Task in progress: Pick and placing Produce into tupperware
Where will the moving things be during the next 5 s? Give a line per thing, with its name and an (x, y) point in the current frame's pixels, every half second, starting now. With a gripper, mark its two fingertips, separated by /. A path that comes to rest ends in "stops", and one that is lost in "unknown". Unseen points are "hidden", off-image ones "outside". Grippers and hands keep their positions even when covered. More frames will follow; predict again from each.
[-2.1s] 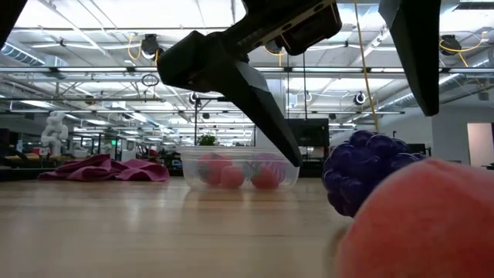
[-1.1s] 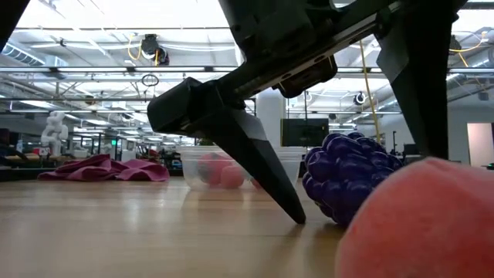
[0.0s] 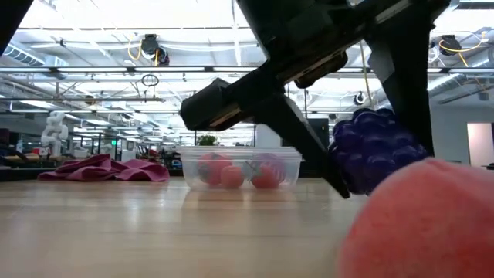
purple grape bunch: (377, 154) (351, 64) (242, 70) (232, 114) (232, 149) (239, 164) stops
robot's left gripper: (354, 186)/(429, 154) (333, 85)/(383, 52) (231, 83)/(261, 77) (218, 138)/(246, 138) (224, 151)/(252, 150) (225, 150)/(260, 149) (242, 87)/(280, 68) (269, 48)/outside (238, 29)/outside (306, 11)/outside (261, 128)/outside

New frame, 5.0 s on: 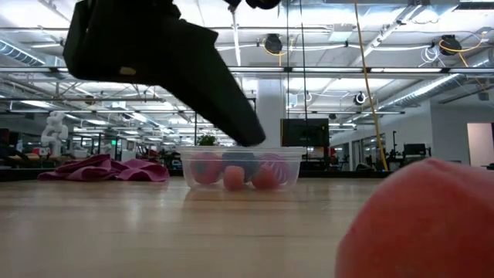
pink peach: (438, 251) (438, 251) (438, 251) (433, 253) (432, 220) (430, 187) (426, 170) (419, 176) (415, 180) stops
robot's left gripper: (261, 128)/outside (256, 157)/outside (246, 212)/outside (221, 272)/outside (314, 229)/(451, 168) (329, 217)/(399, 187) (226, 239)/(257, 236) (238, 156)/(260, 148) (148, 51)/(153, 51) outside (150, 13)/(154, 10)
robot's right gripper: outside outside outside outside outside outside outside outside (336, 2)/(333, 10) (359, 70)/(353, 74) (384, 93)/(374, 99)

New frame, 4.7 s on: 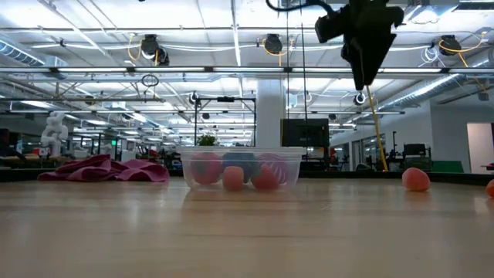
pink peach: (416, 180) (416, 180) (416, 180) (416, 180) (416, 180) (416, 180) (416, 180) (416, 179) (396, 167) (349, 135) (301, 104)
robot's left gripper: (144, 2)/outside (153, 21)/(157, 19) (154, 30)/(159, 29) (154, 31)/(159, 29) (154, 31)/(159, 29) (154, 31)/(159, 29) (154, 31)/(159, 29) (154, 31)/(159, 29) (154, 30)/(159, 29) (154, 37)/(158, 38) (148, 49)/(151, 52)
robot's right gripper: (370, 83)/(362, 87) (400, 115)/(388, 117) (417, 149)/(402, 150) (423, 169)/(406, 167) (415, 175)/(399, 173) (419, 180)/(404, 178) (415, 180)/(402, 178) (413, 180)/(404, 178) (411, 179)/(405, 178) (371, 147)/(367, 149) (289, 77)/(285, 86)

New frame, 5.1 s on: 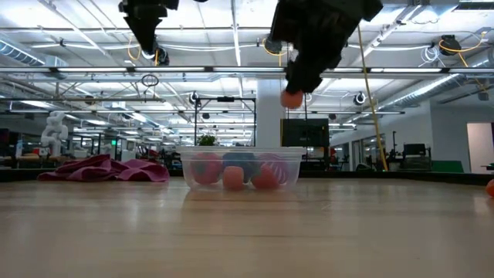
pink peach: (292, 97) (280, 142) (277, 151) (276, 152) (279, 160) (282, 173) stops
robot's right gripper: (286, 90)/(283, 98) (271, 140)/(267, 146) (272, 148)/(268, 153) (273, 148)/(269, 153) (272, 148)/(268, 153) (272, 147)/(267, 154) (265, 132)/(258, 140) (335, 70)/(325, 80) (414, 40)/(407, 53) (475, 124)/(468, 129) outside

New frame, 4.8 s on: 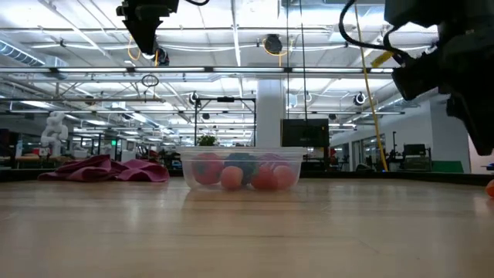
red strawberry: (492, 188) (492, 188) (492, 188) (492, 188) (492, 188) (492, 188) (476, 176) (427, 137) (347, 75) (311, 56) (271, 15)
robot's right gripper: (489, 142)/(487, 150) outside outside outside outside outside outside (428, 146)/(428, 152) (337, 61)/(338, 74) (304, 52)/(305, 65) (263, 11)/(263, 24)

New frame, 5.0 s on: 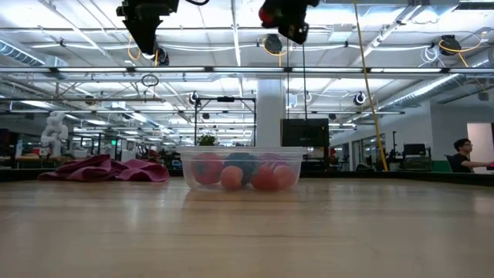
red strawberry: (271, 15) (273, 92) (274, 124) (272, 128) (268, 137) (266, 144) (266, 144) (266, 144) (269, 154) (272, 165) (272, 167)
robot's right gripper: (263, 11)/(263, 24) (264, 111)/(265, 117) (269, 123)/(270, 127) (270, 133)/(271, 137) (268, 152)/(268, 155) (263, 150)/(263, 153) (263, 150)/(263, 153) (263, 148)/(264, 152) (260, 144)/(261, 151) (250, 127)/(249, 136) (365, 64)/(362, 72)

